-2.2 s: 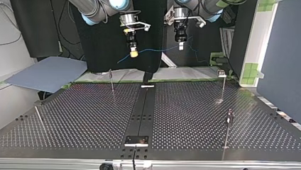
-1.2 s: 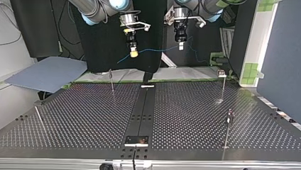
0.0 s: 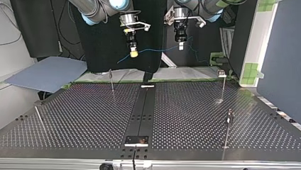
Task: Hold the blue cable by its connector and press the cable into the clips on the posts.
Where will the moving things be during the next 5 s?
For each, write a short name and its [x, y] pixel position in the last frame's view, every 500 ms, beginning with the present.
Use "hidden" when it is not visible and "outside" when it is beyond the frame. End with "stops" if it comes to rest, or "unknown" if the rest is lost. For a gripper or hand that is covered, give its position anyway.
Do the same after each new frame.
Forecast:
blue cable: [167, 50] [167, 50] [168, 49] [171, 47] [173, 41] [174, 39] [174, 44] [173, 51] [173, 59] [176, 67] [182, 75]
robot's left gripper: [181, 49] [181, 49] [181, 49] [181, 49] [184, 42] [184, 39] [187, 40] [189, 46] [191, 56] [197, 67] [211, 79]
robot's right gripper: [134, 54] [134, 54] [137, 53] [141, 48] [141, 47] [141, 47] [144, 54] [146, 58] [145, 67] [141, 72] [144, 74]

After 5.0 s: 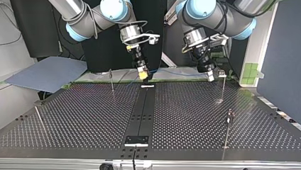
blue cable: [182, 75] [195, 82] [204, 88] [207, 91] [209, 96] [207, 101] [207, 104] [206, 105] [204, 108] [205, 112] [205, 112]
robot's left gripper: [211, 79] [230, 86] [247, 88] [249, 92] [252, 103] [245, 111] [249, 118] [249, 121] [247, 124] [248, 123] [255, 126]
robot's right gripper: [144, 74] [147, 82] [154, 88] [160, 93] [164, 91] [165, 97] [163, 97] [159, 100] [154, 103] [155, 103] [152, 105]

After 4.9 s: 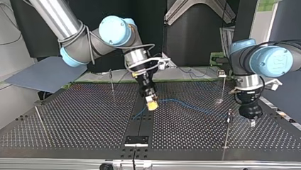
blue cable: [205, 112] [202, 115] [202, 115] [202, 115] [202, 116] [202, 116] [204, 115] [208, 111] [212, 106] [218, 91] [220, 76]
robot's left gripper: [253, 125] [254, 128] [252, 128] [252, 129] [251, 128] [251, 126] [254, 123] [266, 120] [270, 110] [274, 102] [273, 94]
robot's right gripper: [154, 104] [147, 109] [147, 109] [147, 109] [148, 109] [148, 109] [149, 110] [156, 103] [162, 96] [173, 80] [181, 64]

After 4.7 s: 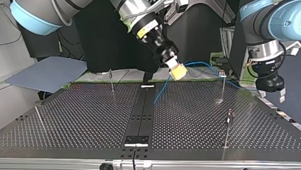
blue cable: [222, 77] [219, 75] [204, 86] [194, 91] [192, 92] [192, 93] [191, 93] [191, 93] [189, 91] [184, 87] [178, 82]
robot's left gripper: [274, 97] [265, 98] [243, 102] [239, 106] [243, 104] [240, 104] [236, 106] [236, 106] [235, 106] [225, 97] [206, 85]
robot's right gripper: [178, 71] [175, 68] [157, 79] [143, 84] [141, 85] [141, 84] [141, 85] [141, 84] [141, 84] [141, 85] [147, 84]

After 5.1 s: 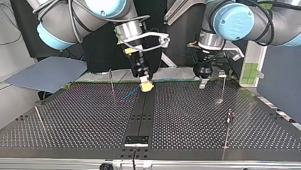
blue cable: [175, 80] [164, 80] [157, 80] [158, 80] [157, 81] [157, 81] [160, 81] [163, 81] [175, 83] [193, 91] [204, 97]
robot's left gripper: [200, 83] [174, 75] [160, 68] [169, 76] [166, 81] [164, 84] [171, 87] [177, 86] [199, 92] [225, 96] [245, 100]
robot's right gripper: [147, 84] [147, 85] [147, 85] [147, 85] [147, 85] [149, 84] [149, 84] [149, 84] [149, 86] [157, 91] [164, 97]

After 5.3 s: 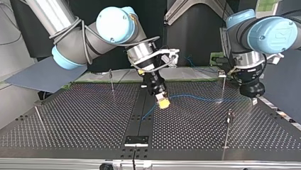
blue cable: [211, 100] [211, 103] [210, 106] [209, 107] [207, 108] [204, 115] [202, 116] [201, 118] [201, 119] [200, 123] [200, 123]
robot's left gripper: [255, 103] [259, 111] [257, 114] [256, 119] [255, 127] [254, 129] [252, 132] [247, 131] [246, 128] [241, 112] [233, 100]
robot's right gripper: [164, 101] [164, 102] [162, 102] [160, 103] [157, 105] [151, 108] [146, 114] stops

